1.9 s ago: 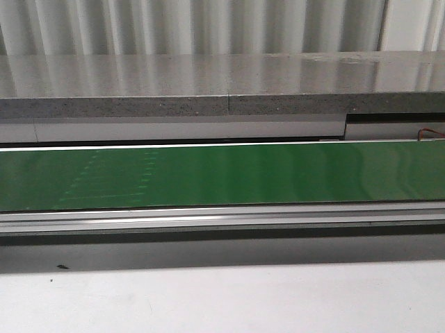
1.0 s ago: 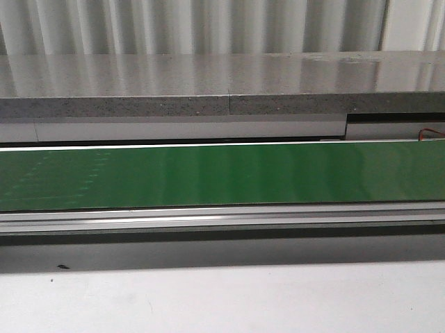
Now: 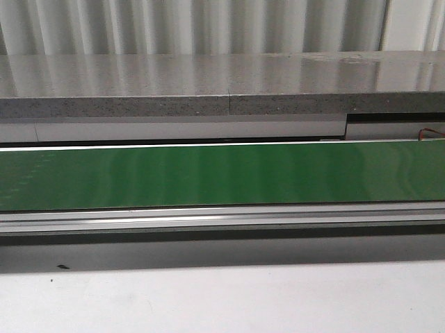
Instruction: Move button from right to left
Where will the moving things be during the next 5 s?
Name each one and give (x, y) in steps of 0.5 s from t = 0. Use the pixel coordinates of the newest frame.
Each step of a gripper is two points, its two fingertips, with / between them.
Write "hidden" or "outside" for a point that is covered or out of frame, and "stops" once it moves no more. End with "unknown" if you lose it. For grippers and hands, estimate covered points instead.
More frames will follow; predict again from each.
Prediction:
yellow push button switch: hidden hidden hidden hidden hidden hidden hidden hidden hidden (427, 147) (402, 149)

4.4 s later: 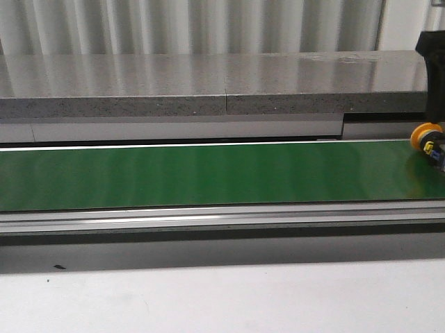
yellow push button switch: (432, 146) (407, 149) (382, 151) (356, 153) (324, 154) (293, 155) (262, 156) (231, 156) (200, 157) (170, 158) (143, 159)
robot's left gripper: outside outside outside outside outside outside outside outside outside/(27, 134) (106, 160)/(159, 143) (114, 188)/(161, 183)

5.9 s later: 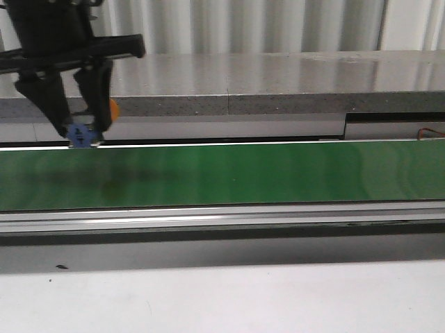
robot's left gripper: (73, 158)/(100, 155) outside outside outside outside outside outside outside outside stops

